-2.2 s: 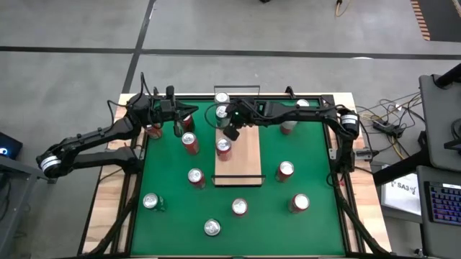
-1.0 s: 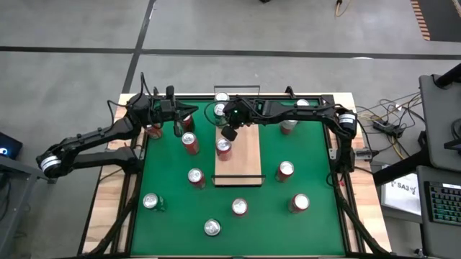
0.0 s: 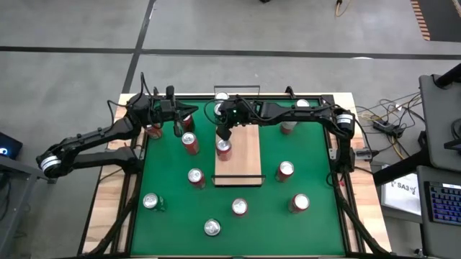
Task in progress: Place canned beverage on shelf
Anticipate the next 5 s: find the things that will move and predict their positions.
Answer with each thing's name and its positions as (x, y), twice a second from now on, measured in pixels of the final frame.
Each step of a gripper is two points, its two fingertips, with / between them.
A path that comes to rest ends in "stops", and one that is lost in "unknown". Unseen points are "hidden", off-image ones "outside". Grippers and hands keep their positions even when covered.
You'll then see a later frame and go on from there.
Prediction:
robot's right gripper: (218, 118)/(219, 117) (219, 118)/(219, 118) (222, 120)/(223, 120) (245, 121)/(245, 121) (249, 127)/(250, 127) (261, 154)/(261, 154) (283, 167)/(283, 166) (285, 164)/(288, 163) (278, 169)/(292, 165) (277, 169)/(293, 165) (277, 174)/(292, 169)

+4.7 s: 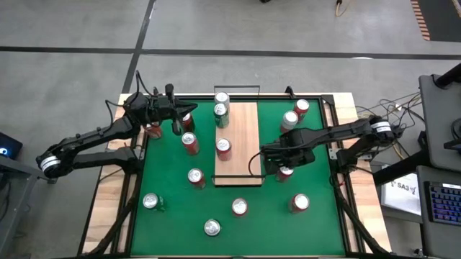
red beverage can: (285, 171) (284, 172) (286, 162) (280, 144) (265, 130) (257, 129) (255, 129) (254, 129) stops
robot's right gripper: (277, 171)/(292, 167) (278, 173)/(291, 169) (283, 169)/(296, 165) (275, 140)/(288, 138) (259, 128)/(270, 124) (253, 128)/(264, 122) (252, 129)/(262, 122) (250, 129)/(261, 123) (249, 129)/(259, 123) stops

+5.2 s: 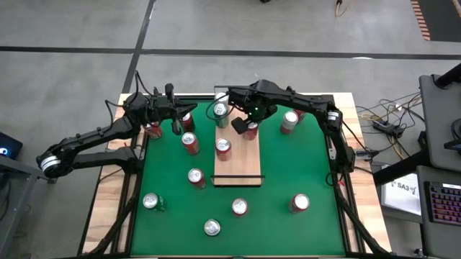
robot's right gripper: (245, 129)/(259, 121) (241, 123)/(254, 114) (253, 117)/(254, 115) (255, 112)/(255, 112) (255, 113)/(255, 113) (258, 119)/(258, 119) (256, 127)/(256, 127) (260, 122)/(260, 122) (255, 120)/(255, 120) (252, 128)/(252, 128) (247, 131)/(247, 131)

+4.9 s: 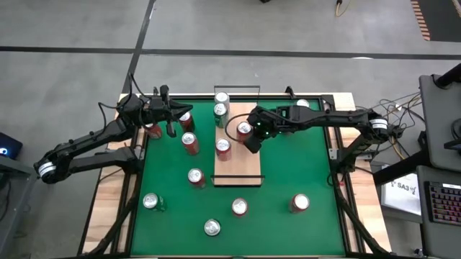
robot's right gripper: (250, 134)/(250, 134) (238, 125)/(238, 125) (236, 127)/(236, 127) (237, 125)/(237, 125) (239, 120)/(239, 120) (243, 118)/(243, 118) (253, 115)/(253, 115) (253, 122)/(253, 122) (251, 130)/(251, 130) (247, 132)/(247, 132) (254, 126)/(254, 126)

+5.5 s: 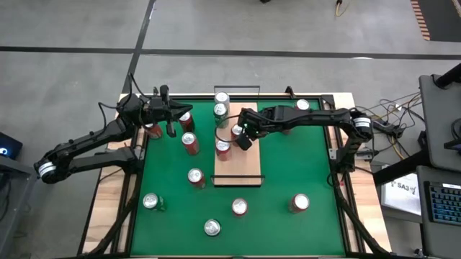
red beverage can: (238, 135) (237, 135) (233, 132) (232, 132) (231, 131) (230, 130) (228, 131) (226, 132) (225, 132) (224, 133) (222, 134)
robot's right gripper: (247, 133)/(247, 133) (244, 139)/(244, 139) (237, 135)/(237, 135) (235, 134)/(235, 134) (233, 129)/(233, 129) (239, 117)/(239, 117) (237, 124)/(237, 124) (234, 126)/(234, 126) (235, 123)/(235, 123) (233, 126)/(233, 126) (229, 127)/(229, 127)

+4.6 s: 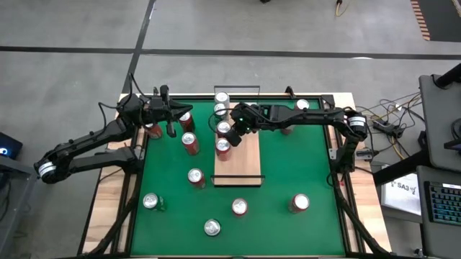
robot's right gripper: (232, 127)/(232, 127) (229, 126)/(229, 126) (221, 118)/(221, 118) (216, 123)/(216, 123) (217, 123)/(217, 123) (216, 126)/(216, 126) (217, 123)/(217, 123) stops

